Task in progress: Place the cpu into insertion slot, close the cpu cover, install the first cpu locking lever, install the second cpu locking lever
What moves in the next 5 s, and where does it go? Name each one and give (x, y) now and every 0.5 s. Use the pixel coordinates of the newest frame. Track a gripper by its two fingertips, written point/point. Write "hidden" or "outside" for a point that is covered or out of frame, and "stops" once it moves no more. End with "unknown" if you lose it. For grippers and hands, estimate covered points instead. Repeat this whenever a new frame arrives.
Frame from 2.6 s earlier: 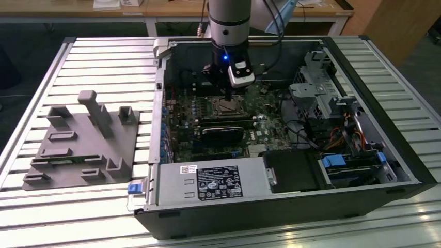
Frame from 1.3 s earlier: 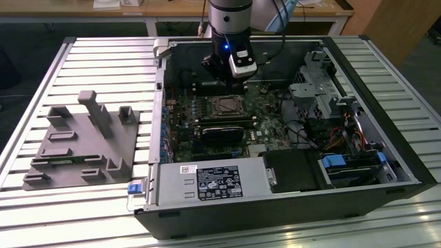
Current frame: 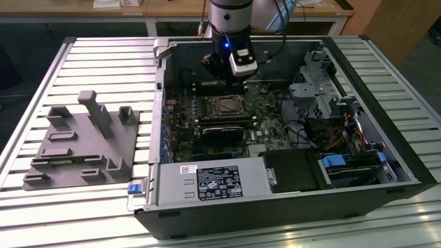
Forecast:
gripper: (230, 95)/(230, 95) (230, 96)/(230, 96) (231, 97)/(230, 97) (231, 98)/(231, 98) (231, 101)/(231, 101) (232, 105)/(231, 105) (231, 106)/(231, 106) (231, 108)/(231, 108) (230, 110)/(230, 110) (227, 112)/(227, 112) (225, 114)/(224, 114)

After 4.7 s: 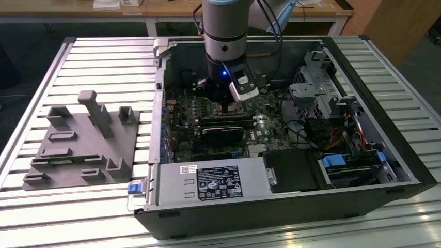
gripper: (226, 113)/(226, 113) (224, 115)/(224, 115) (223, 115)/(223, 115) (222, 116)/(222, 116) (221, 117)/(221, 117) stops

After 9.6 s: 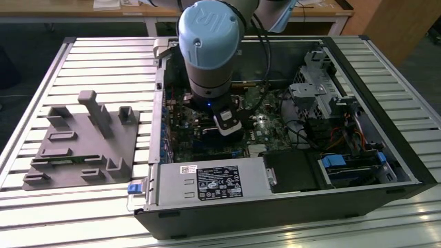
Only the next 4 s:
gripper: (213, 117)/(213, 117) (213, 115)/(213, 115) (215, 116)/(215, 115) (219, 116)/(219, 116) (221, 116)/(220, 116) (224, 116)/(223, 116) (225, 114)/(225, 114) (227, 112)/(227, 112) (227, 108)/(227, 108)

